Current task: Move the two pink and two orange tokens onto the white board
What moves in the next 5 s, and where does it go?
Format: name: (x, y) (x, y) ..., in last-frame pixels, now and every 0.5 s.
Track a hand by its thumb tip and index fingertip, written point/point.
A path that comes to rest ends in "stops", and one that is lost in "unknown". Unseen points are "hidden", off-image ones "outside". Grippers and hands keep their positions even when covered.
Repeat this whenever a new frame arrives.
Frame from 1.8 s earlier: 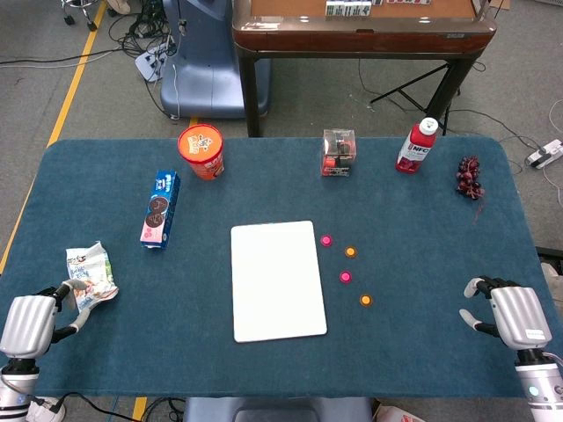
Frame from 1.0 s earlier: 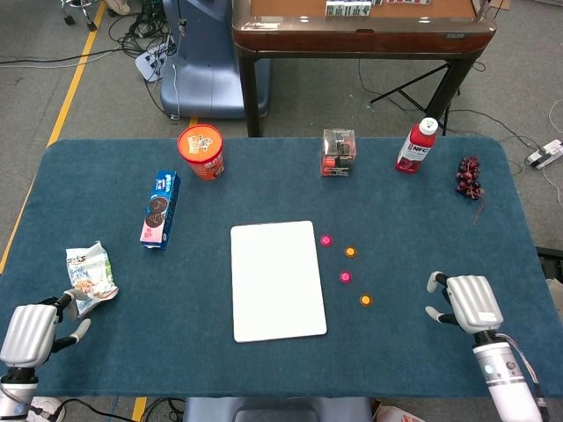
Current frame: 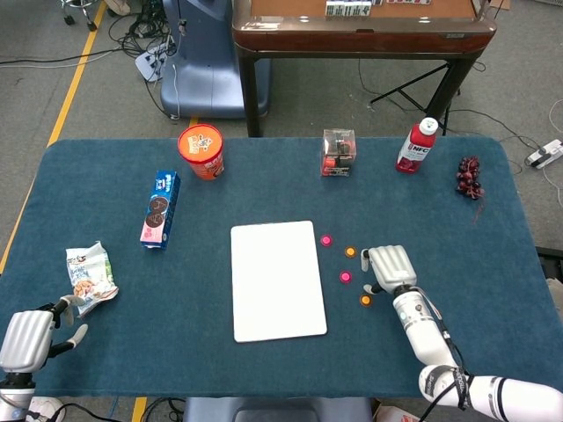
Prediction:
pink token: (345, 277) (345, 277) (345, 277) (345, 277) (344, 276) (335, 273) (317, 274) (295, 288) (294, 294) stops
right robot hand: (364, 287)/(364, 269) (355, 285)/(355, 268) (352, 285)/(351, 268) (349, 285)/(348, 268) (347, 283)/(347, 269) (338, 280)/(336, 266) (321, 281)/(317, 266) (304, 294)/(296, 273) (318, 290)/(309, 264) (338, 270)/(335, 247) (333, 254)/(331, 234)

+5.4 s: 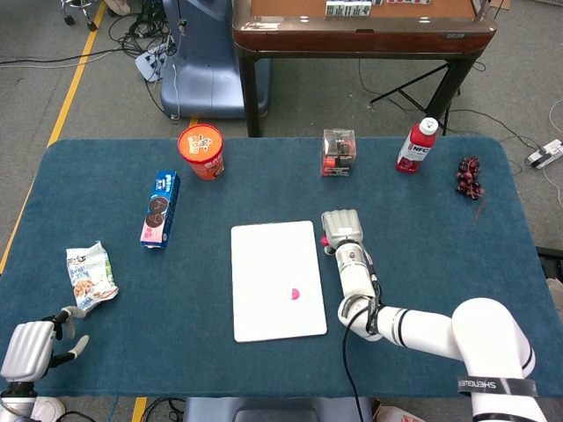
pink token: (325, 240) (325, 240) (325, 240) (326, 240) (326, 239) (315, 241) (288, 267) (273, 291) (265, 298) stops
right robot hand: (326, 249)/(326, 232) (327, 248)/(327, 233) (325, 247)/(325, 234) (326, 247)/(326, 234) (326, 246)/(326, 233) (316, 248)/(314, 234) (291, 274)/(285, 260) (278, 298)/(270, 284) (269, 303)/(261, 291) (269, 306)/(260, 292) (288, 303)/(276, 282)

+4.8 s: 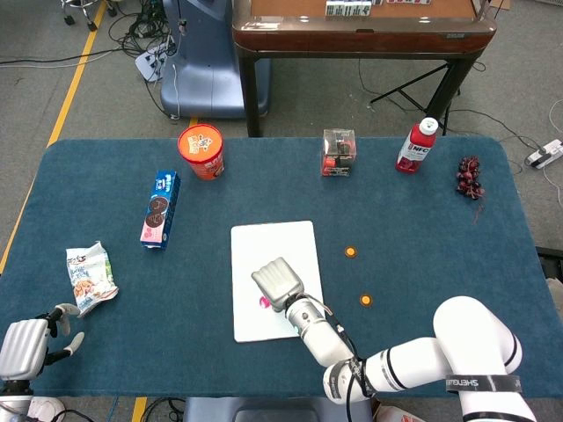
orange token: (365, 300) (365, 300) (365, 300) (365, 300) (365, 300) (365, 300) (365, 300) (367, 300) (362, 291) (336, 270) hidden
left robot hand: (83, 333)/(79, 311) (84, 327)/(81, 305) (93, 323)/(90, 301) (96, 324)/(93, 302) (95, 324)/(92, 302) (96, 329)/(93, 306) stops
right robot hand: (272, 305)/(260, 288) (313, 301)/(300, 273) (355, 310)/(345, 283) (372, 312)/(366, 289) (372, 311)/(367, 290) (367, 310)/(362, 289) (365, 308)/(361, 290) (367, 307)/(364, 292) (362, 299)/(359, 284) (335, 278)/(333, 264) (298, 258)/(295, 244)

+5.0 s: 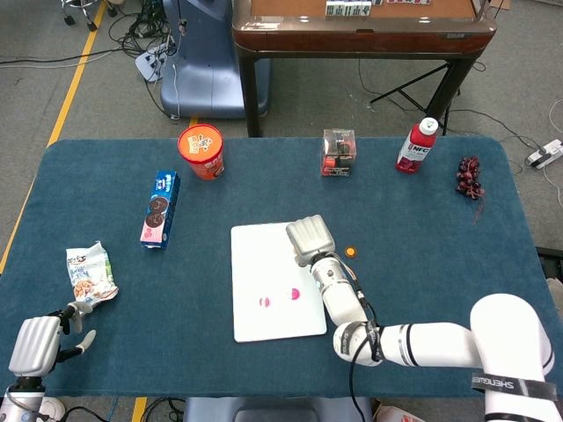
right robot hand: (298, 258)/(295, 244) (286, 259)/(283, 246) (286, 259)/(283, 244) (288, 256)/(282, 234) (340, 253)/(338, 229) (353, 261)/(352, 241) (357, 262)/(355, 243) (355, 261)/(354, 243) (352, 260)/(351, 244) stops

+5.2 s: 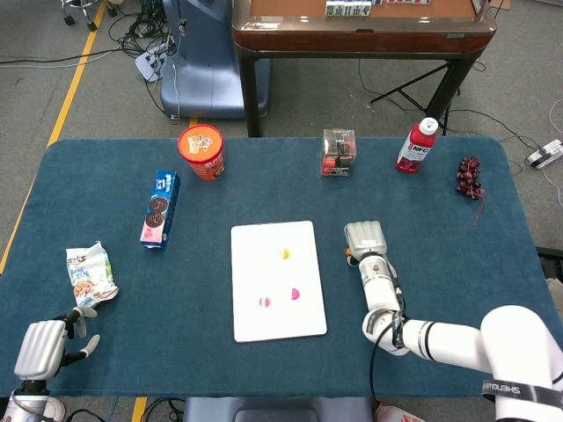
orange token: (350, 251) (332, 243) (299, 242) hidden hidden hidden (262, 265) stops
left robot hand: (99, 335)/(96, 314) (101, 333)/(99, 311) (99, 333)/(97, 311) (96, 334)/(94, 312) (95, 335)/(92, 313) (94, 337)/(92, 315) (98, 334)/(96, 312) (103, 321)/(101, 299) (101, 301)/(97, 277) (89, 287)/(87, 262) (84, 285)/(81, 260)
right robot hand: (350, 258)/(349, 245) (333, 251)/(330, 236) (294, 253)/(289, 239) (270, 264)/(265, 251) (265, 268)/(260, 255) (264, 268)/(258, 252) (284, 259)/(276, 236) (337, 247)/(331, 220) (403, 253)/(403, 228) (459, 276)/(462, 252) (484, 286)/(489, 262)

